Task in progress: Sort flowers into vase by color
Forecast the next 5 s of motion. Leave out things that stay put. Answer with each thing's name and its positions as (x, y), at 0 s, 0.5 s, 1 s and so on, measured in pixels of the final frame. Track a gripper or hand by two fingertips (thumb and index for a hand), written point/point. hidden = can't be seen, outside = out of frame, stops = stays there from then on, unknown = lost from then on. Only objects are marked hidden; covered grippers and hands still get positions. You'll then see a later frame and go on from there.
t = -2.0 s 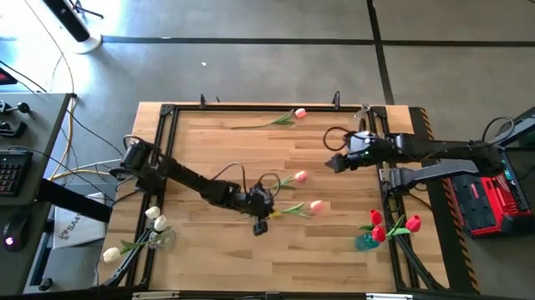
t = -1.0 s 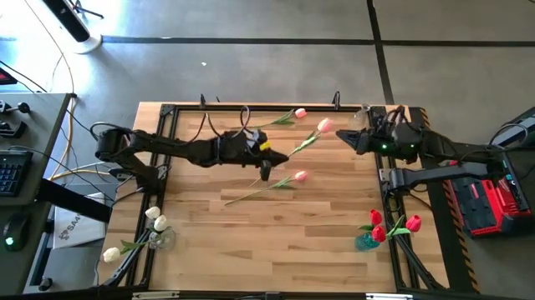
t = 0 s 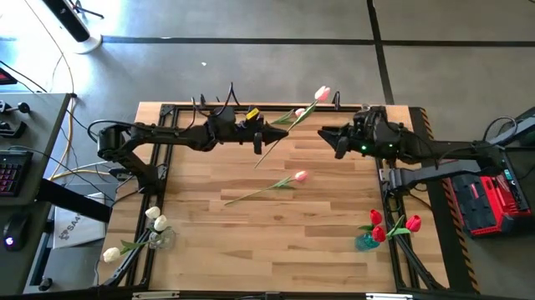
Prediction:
pink tulip: (296, 123) (294, 103) (301, 98) (308, 111) (310, 110) (320, 108) (342, 105) (363, 96) (373, 92) (377, 89) (385, 79)
robot's left gripper: (289, 133)/(289, 133) (288, 117)/(288, 117) (295, 111)/(295, 111) (298, 124)/(298, 124) (298, 124)/(298, 124) (298, 119)/(298, 121) (284, 116)/(285, 121) (273, 108)/(273, 114) (273, 114)/(274, 119) stops
robot's right gripper: (318, 132)/(321, 128) (309, 129)/(311, 125) (300, 120)/(300, 116) (298, 115)/(299, 110) (302, 111)/(303, 108) (311, 108)/(311, 108) (337, 105)/(337, 105) (358, 94)/(358, 94) (362, 97)/(362, 97) (377, 88)/(377, 88) (383, 69)/(383, 69)

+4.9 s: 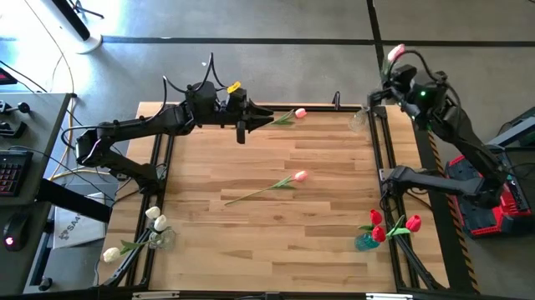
pink tulip: (384, 81) (389, 74) (386, 76) (377, 78) (374, 75) (372, 76) (367, 86) (364, 95) stops
robot's right gripper: (379, 72)/(379, 72) (385, 64)/(385, 64) (384, 69)/(384, 69) (382, 63)/(382, 63) (372, 69)/(372, 69) (368, 70)/(368, 70) (365, 73)/(369, 71) (362, 75)/(373, 70) (354, 85)/(360, 81) (329, 93)/(331, 88) (318, 119)/(321, 115)

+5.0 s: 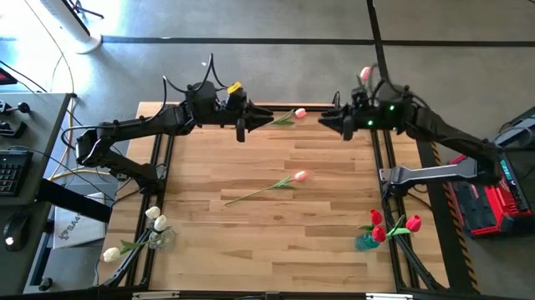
pink tulip: (272, 187) (272, 187) (272, 187) (272, 187) (272, 188) (273, 193) (273, 195) (274, 195) (274, 192) (274, 182) (279, 169)
robot's left gripper: (273, 115)/(274, 119) (273, 116)/(274, 120) (267, 144)/(268, 149) (263, 164)/(265, 170) (269, 182)/(270, 188) (270, 185)/(271, 191) (272, 185)/(273, 190) (274, 192)/(275, 198) (271, 192)/(272, 195) (273, 188)/(273, 188) (282, 166)/(282, 166)
robot's right gripper: (318, 119)/(321, 115) (308, 139)/(317, 135) (301, 164)/(310, 160) (309, 172)/(319, 168) (315, 172)/(325, 168) (317, 175)/(327, 171) (317, 174)/(327, 169) (317, 173)/(327, 169) (316, 174)/(326, 170) (315, 170)/(325, 167) (313, 153)/(321, 150)

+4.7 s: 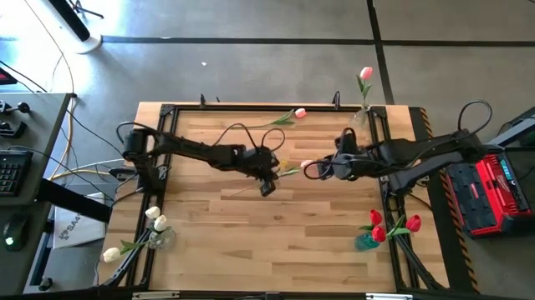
pink tulip: (274, 178) (283, 163) (289, 152) (292, 151) (293, 143) (291, 144) (293, 142) (302, 137) (339, 119) (372, 99) (381, 89)
robot's left gripper: (277, 178)/(277, 178) (285, 159)/(285, 159) (287, 157)/(287, 157) (289, 156)/(289, 156) (289, 151)/(289, 151) (288, 151)/(288, 151) (288, 152)/(288, 152) (288, 148)/(286, 153) (290, 145)/(287, 153) (288, 130)/(286, 137) (286, 124)/(285, 132)
robot's right gripper: (317, 162)/(327, 159) (310, 148)/(317, 144) (306, 147)/(311, 141) (305, 149)/(310, 142) (297, 140)/(302, 133) (292, 143)/(295, 134) (286, 143)/(288, 138) (291, 139)/(291, 139) (330, 119)/(330, 119) (372, 93)/(372, 93) (385, 75)/(385, 75)

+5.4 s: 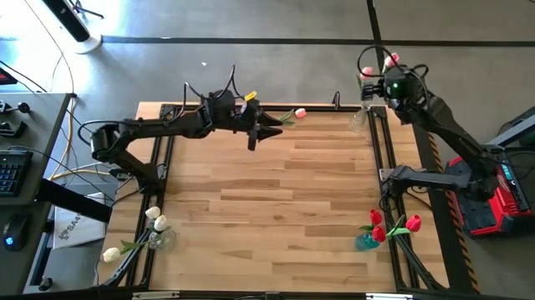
pink tulip: (379, 87) (370, 97) (367, 92) stops
pink tulip: (274, 122) (274, 122) (274, 122) (274, 122) (274, 122) (274, 122) (276, 120) (285, 113) (294, 107) (304, 102) (319, 101)
black handheld camera: hidden hidden (236, 293) (241, 287) (250, 282) (252, 279) (252, 278) (256, 283) (261, 288) (264, 292) hidden
human hand: outside outside outside outside (221, 296)/(227, 287) (224, 290)/(233, 274) (223, 286)/(233, 269) outside outside outside outside
robot's left gripper: (283, 125)/(283, 132) (273, 120)/(275, 127) (265, 124)/(267, 131) (263, 126)/(266, 132) (257, 127)/(260, 133) (259, 121)/(261, 126) (258, 123)/(259, 128) (258, 128)/(258, 128) (266, 118)/(266, 118) (286, 116)/(286, 116) (300, 118)/(300, 118)
robot's right gripper: (381, 76)/(381, 76) (374, 80)/(387, 80) (364, 76)/(379, 76) (352, 86)/(362, 85) (349, 94)/(357, 93) (349, 95)/(356, 93) (348, 96)/(355, 95) (347, 96)/(355, 95) (343, 101)/(349, 101) (334, 111)/(339, 110) (330, 119)/(334, 117)

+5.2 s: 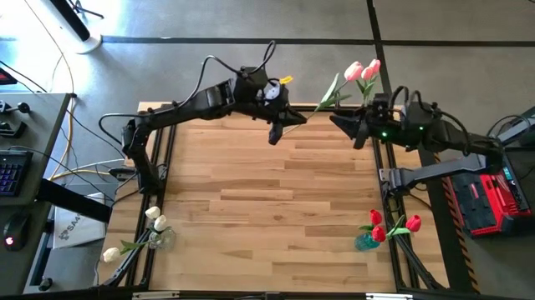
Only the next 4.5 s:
pink tulip: (325, 101) (328, 99) (333, 101) (346, 99) (363, 93) (381, 86) (386, 83) (389, 84) (391, 85) (394, 86)
robot's left gripper: (304, 120)/(304, 120) (308, 123)/(308, 123) (307, 128)/(307, 128) (303, 128)/(303, 131) (299, 122)/(299, 127) (298, 117)/(298, 122) (295, 116)/(296, 121) (293, 111)/(294, 116) stops
robot's right gripper: (330, 117)/(333, 112) (320, 119)/(323, 107) (322, 108)/(324, 102) (330, 104)/(330, 104) (383, 92)/(383, 92) (380, 81)/(380, 81) (380, 76)/(380, 76) (378, 80)/(378, 80) (386, 78)/(386, 78) (386, 83)/(386, 83)

